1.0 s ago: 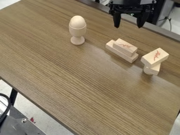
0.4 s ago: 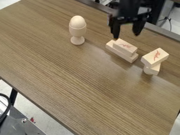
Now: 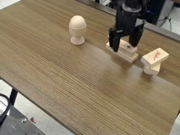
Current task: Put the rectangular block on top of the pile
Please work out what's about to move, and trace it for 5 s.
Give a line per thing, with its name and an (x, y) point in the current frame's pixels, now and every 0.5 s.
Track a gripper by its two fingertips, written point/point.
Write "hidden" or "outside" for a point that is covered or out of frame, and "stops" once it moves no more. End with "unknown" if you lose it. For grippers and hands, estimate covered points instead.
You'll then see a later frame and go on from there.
short wooden block with red marking: (125, 47) (130, 45) (131, 44) (131, 44) (131, 44) (130, 45) (132, 41) (140, 24) (146, 27) (151, 37) (156, 47)
long plain wooden block: (122, 51) (122, 51) (122, 51) (122, 51) (121, 52) (120, 53) (119, 54) stops
black robot gripper: (116, 52)/(134, 47) (121, 48)/(138, 42) (124, 42)/(140, 36) (123, 47)/(138, 41) (124, 47)/(139, 41) (123, 49)/(136, 44) (125, 46)/(137, 41) (133, 30)/(144, 25) (138, 33)/(152, 29) (142, 42)/(159, 39) (146, 51)/(165, 50)

